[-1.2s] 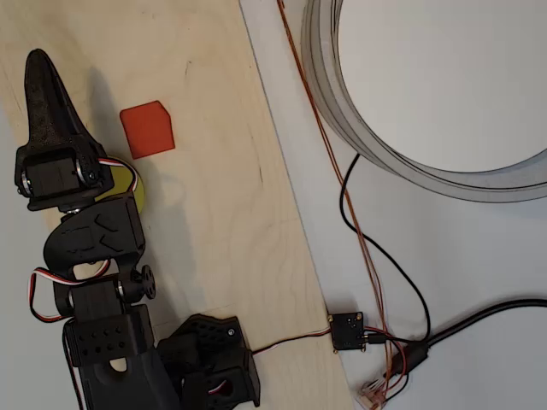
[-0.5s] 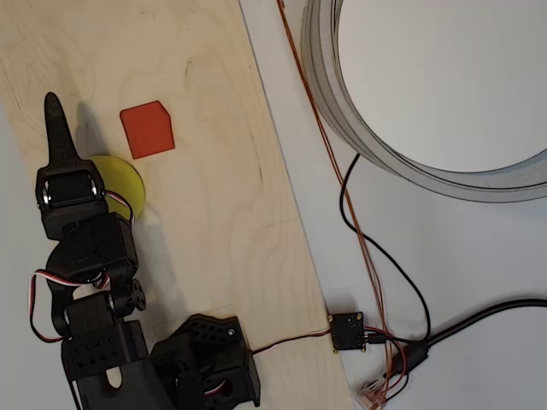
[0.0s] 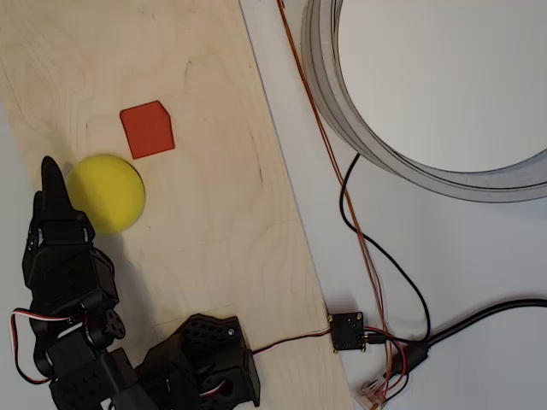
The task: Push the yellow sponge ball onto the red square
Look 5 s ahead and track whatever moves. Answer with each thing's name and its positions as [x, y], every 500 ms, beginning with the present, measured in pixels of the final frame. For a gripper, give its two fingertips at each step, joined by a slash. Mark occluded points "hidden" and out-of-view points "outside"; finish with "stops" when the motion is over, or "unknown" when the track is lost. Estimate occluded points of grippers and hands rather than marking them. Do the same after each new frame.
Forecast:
yellow sponge ball: [104, 194] [104, 194] [104, 194] [106, 190] [109, 180] [112, 171] [122, 157] [143, 136] [150, 127] [150, 123] [149, 119]
gripper: [39, 188]/[46, 162] [52, 225]/[61, 198] [74, 228]/[84, 200] [80, 223]/[91, 196] [83, 205]/[95, 179] [94, 189]/[107, 166] [105, 175]/[119, 153] [132, 155]/[147, 132] [137, 148]/[152, 125] [135, 143]/[150, 121] [130, 136]/[145, 113]

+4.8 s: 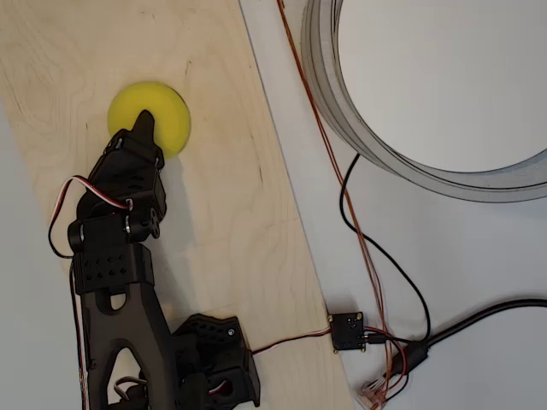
gripper: [132, 140]/[147, 117] [128, 133]/[144, 110] [120, 151]/[137, 128] [118, 156]/[134, 133] [114, 150]/[130, 125] [85, 87]/[80, 66] [27, 70]/outside [33, 62]/[28, 62] [41, 70]/outside [47, 72]/[43, 72] [47, 78]/[44, 78]

